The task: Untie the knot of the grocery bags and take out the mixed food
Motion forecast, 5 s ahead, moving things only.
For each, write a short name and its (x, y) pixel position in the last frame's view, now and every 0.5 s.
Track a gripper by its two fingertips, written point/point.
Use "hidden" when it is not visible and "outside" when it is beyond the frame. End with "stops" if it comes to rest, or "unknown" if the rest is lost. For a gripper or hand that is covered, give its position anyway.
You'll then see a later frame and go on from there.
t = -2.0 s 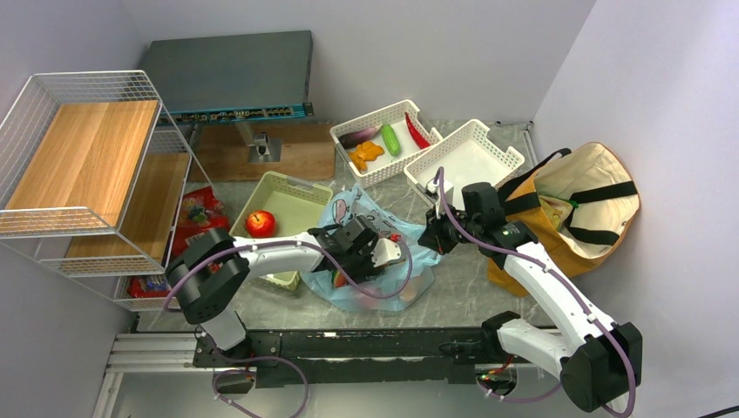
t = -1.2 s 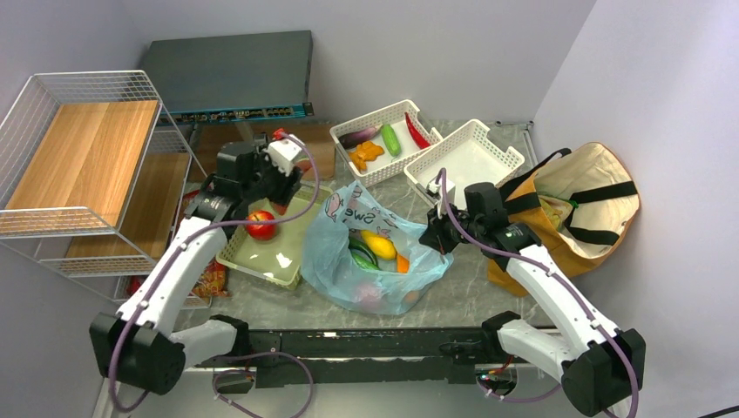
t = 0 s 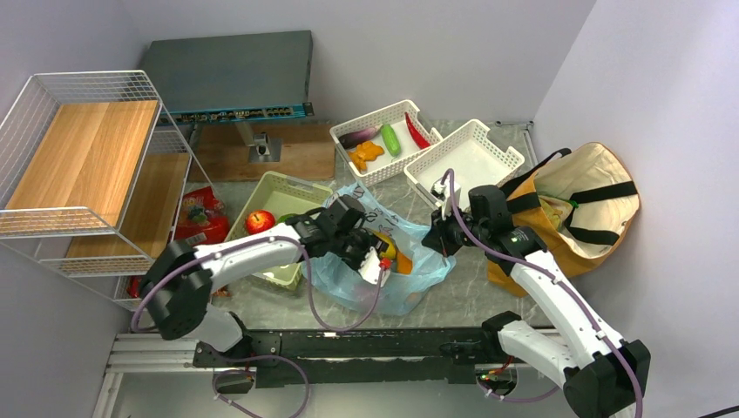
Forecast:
yellow mango: (380, 244) hidden hidden (270, 210) (276, 199) stops
red tomato: (368, 294) (368, 294) (368, 294) (368, 294) (368, 292) (368, 292) (367, 291) hidden (381, 275) stops
robot's left gripper: (385, 249)/(376, 264) (389, 238)/(378, 253) (372, 197)/(371, 221) (272, 201)/(283, 211) (268, 184)/(287, 207) (372, 231)/(361, 265) (343, 253)/(343, 253) (338, 257)/(338, 257) (339, 311)/(324, 330) (381, 246)/(373, 269) (354, 258)/(343, 281)
robot's right gripper: (422, 241)/(423, 241) (423, 242)/(423, 241) (422, 241)/(422, 241) (422, 239)/(422, 239) (422, 232)/(422, 232) (421, 232)/(421, 232) (424, 232)/(424, 232) (439, 194)/(439, 194) (416, 254)/(416, 254) stops

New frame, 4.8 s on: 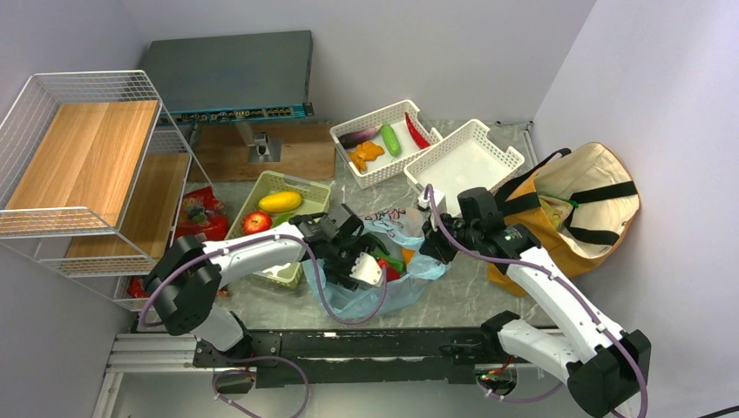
dark green avocado: hidden hidden (307, 185) (272, 238) (265, 261) stops
red tomato: (386, 274) (386, 274) (386, 279) (386, 281) (386, 282) (388, 283) hidden (373, 249) (283, 244) stops
robot's left gripper: (357, 255)/(345, 280) (353, 267)/(346, 281) (308, 174)/(317, 193) (263, 223)/(280, 246) (339, 232)/(334, 262) (394, 277)/(368, 300) (396, 277)/(374, 294) (385, 221)/(376, 253) (273, 230)/(283, 254) (272, 212)/(283, 244) (383, 250)/(377, 264)
robot's right gripper: (420, 251)/(420, 250) (420, 251)/(420, 250) (426, 257)/(426, 257) (433, 275)/(433, 275) (434, 275)/(434, 275) (433, 267)/(433, 267) (437, 269)/(437, 268) (436, 267)/(436, 267) (431, 264)/(431, 264) (429, 264)/(429, 264) (423, 261)/(424, 261)

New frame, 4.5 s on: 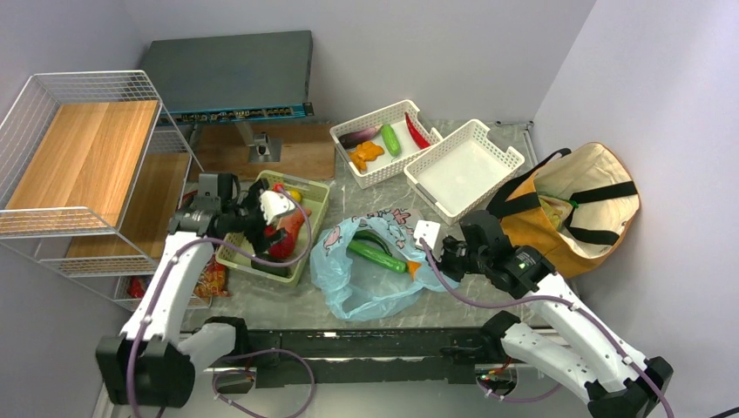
light blue plastic bag: (378, 263) (378, 263) (378, 263) (378, 261) (378, 253) (379, 248) (378, 255) (377, 264) stops
long green cucumber: (375, 255) hidden hidden (376, 260) (381, 245) (389, 211) (386, 197) (381, 195) (379, 198) (380, 199) (389, 129)
dark green chili pepper: (371, 239) hidden hidden hidden hidden (370, 244) (372, 246) (378, 251) stops
orange bread loaf: (411, 261) (411, 260) (410, 258) (409, 256) (405, 254) (402, 247) (402, 249) (402, 256) stops
robot's left gripper: (274, 207)/(285, 239) (385, 254)/(379, 268) (385, 250)/(374, 273) (383, 255)/(380, 260) (377, 246)/(376, 251) (402, 209)/(402, 215) (403, 102)/(403, 102) (384, 163)/(389, 201) (361, 194)/(386, 195) (386, 211)/(393, 209) (405, 158)/(408, 157)
robot's right gripper: (429, 264)/(429, 264) (423, 260)/(423, 260) (423, 256)/(423, 255) (422, 253)/(422, 253) (424, 249)/(424, 249) (426, 232)/(426, 232) (430, 241)/(430, 241) (430, 249)/(430, 249) stops

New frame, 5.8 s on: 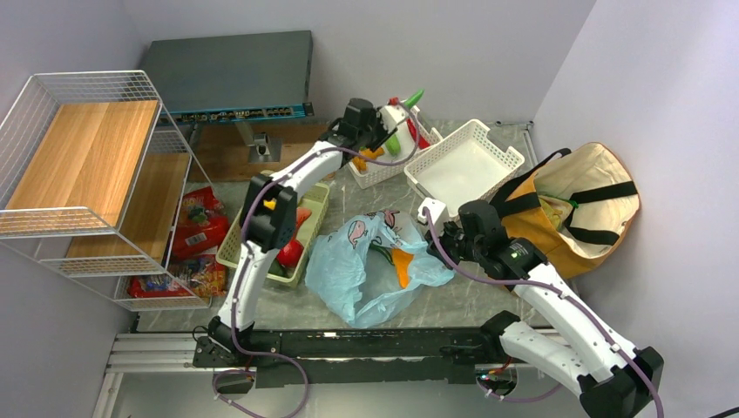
long green cucumber: (395, 117) (394, 136) (396, 141) stops
dark green chili pepper: (379, 251) (379, 251) (377, 249) (376, 248) (378, 252) (386, 247) (405, 150) (392, 117) (370, 138) stops
robot's left gripper: (381, 130)/(387, 137) (372, 114)/(388, 139) (376, 196)/(371, 219) (385, 254)/(378, 268) (372, 228)/(365, 250) (373, 248)/(371, 253) (404, 150)/(406, 156) (370, 134)/(373, 138) (356, 122)/(375, 145) (337, 180)/(354, 204) (328, 202)/(346, 223)
robot's right gripper: (428, 250)/(428, 250) (427, 250)/(427, 249) (419, 239)/(419, 239) (417, 230)/(417, 230) (420, 238)/(420, 237) (420, 242)/(420, 241) (422, 248)/(422, 248) (425, 246)/(425, 246) (432, 232)/(443, 217) (398, 252)/(400, 214) (394, 251)/(393, 231)

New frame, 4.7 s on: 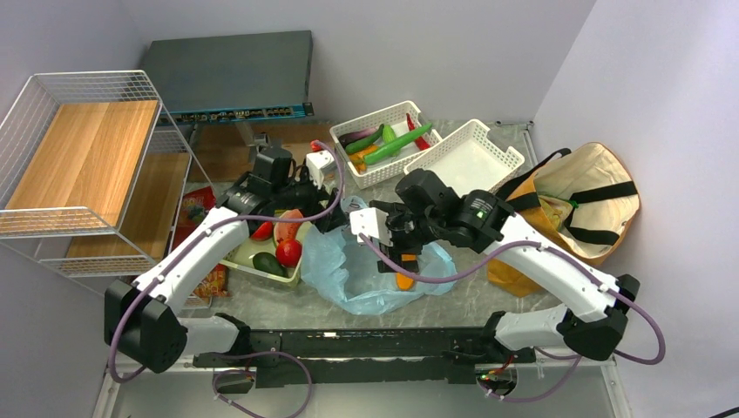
light blue plastic bag: (374, 257) (374, 257) (374, 254) (372, 249) (371, 248) (376, 242) (382, 245) (381, 251) (381, 257) (378, 262) (379, 271)
orange bread loaf: (405, 257) (405, 257) hidden (401, 248) hidden (395, 245) (397, 254) (390, 245) (389, 186) (463, 82) (466, 131)
robot's left gripper: (331, 199)/(349, 221) (329, 206)/(347, 224) (329, 210)/(343, 221) (330, 215)/(344, 224) (328, 218)/(344, 229) (329, 219)/(344, 229) (341, 208)/(341, 208) (333, 206)/(333, 206) (334, 214)/(334, 214) (329, 219)/(329, 219) (327, 225)/(327, 225)
robot's right gripper: (385, 266)/(380, 228) (374, 251)/(373, 246) (411, 276)/(411, 261) (395, 256)/(416, 234) (395, 261)/(418, 246) (396, 248)/(398, 247) (396, 276)/(397, 273) (394, 259)/(394, 254) (370, 190)/(374, 185) (459, 94)/(464, 96) (462, 157)/(472, 160)

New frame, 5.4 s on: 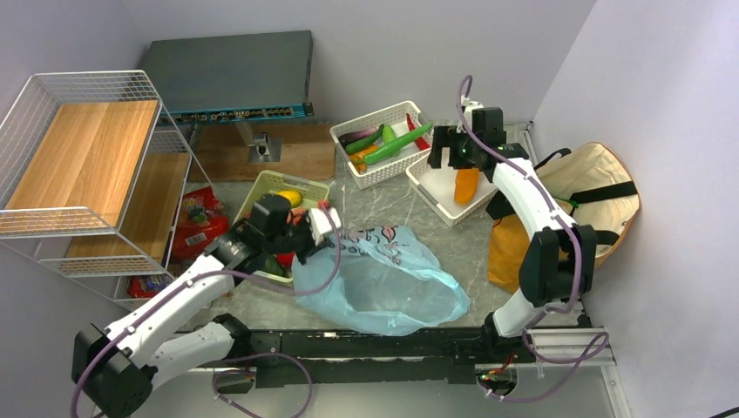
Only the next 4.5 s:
light blue plastic bag: (381, 279) (368, 306) (366, 303) (375, 297) stops
orange bread loaf: (468, 174) (468, 182) (467, 185) (466, 185) (463, 185) (453, 186) stops
mustard canvas tote bag: (562, 217) (562, 217) (562, 217) (562, 217) (544, 224) (512, 235) (509, 236) (517, 234) (519, 234) (487, 240)
white perforated basket: (465, 172) (466, 174) (465, 174) (465, 174) (462, 174) (452, 176) stops
robot's left gripper: (333, 244)/(333, 244) (326, 300)/(325, 304) (328, 292)/(323, 303) (357, 265)/(354, 279) (376, 251)/(374, 279) (364, 231)/(367, 268) (403, 213)/(397, 254) (408, 215)/(400, 256) (409, 216)/(401, 256) (401, 207)/(398, 247)
robot's right gripper: (428, 161)/(458, 160) (401, 281)/(407, 257) (415, 258)/(427, 232) (509, 188)/(551, 177) (515, 200)/(515, 199) (455, 245)/(456, 245) (430, 237)/(442, 218) (532, 174)/(582, 168) (587, 214)/(630, 224) (558, 217)/(558, 217)

